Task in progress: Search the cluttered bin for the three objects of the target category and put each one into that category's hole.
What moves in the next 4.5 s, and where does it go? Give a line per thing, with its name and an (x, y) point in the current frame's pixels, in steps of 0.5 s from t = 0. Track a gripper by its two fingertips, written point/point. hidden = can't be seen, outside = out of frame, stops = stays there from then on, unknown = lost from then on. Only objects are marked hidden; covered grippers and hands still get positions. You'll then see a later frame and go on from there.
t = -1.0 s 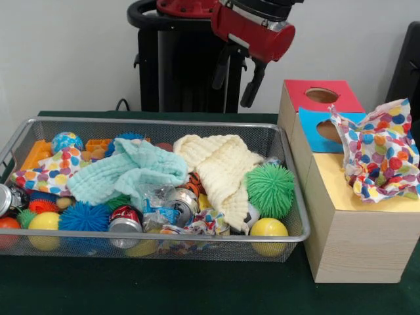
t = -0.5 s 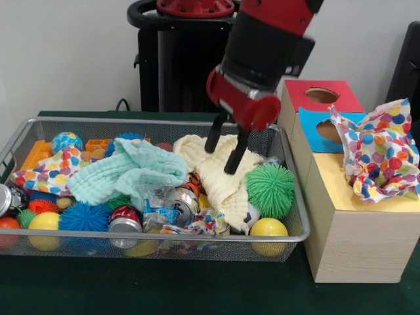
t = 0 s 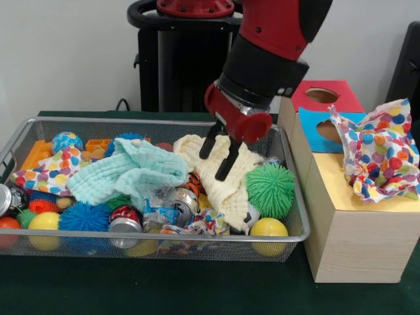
robot gripper: (203, 157)/(220, 179) (210, 90)/(224, 112) (220, 63)/(234, 85) (221, 68)/(237, 89) (215, 92)/(233, 112) (206, 127)/(225, 148) (205, 142)/(223, 164) (181, 144)/(198, 167) (161, 158)/(180, 182) (149, 171)/(177, 196)

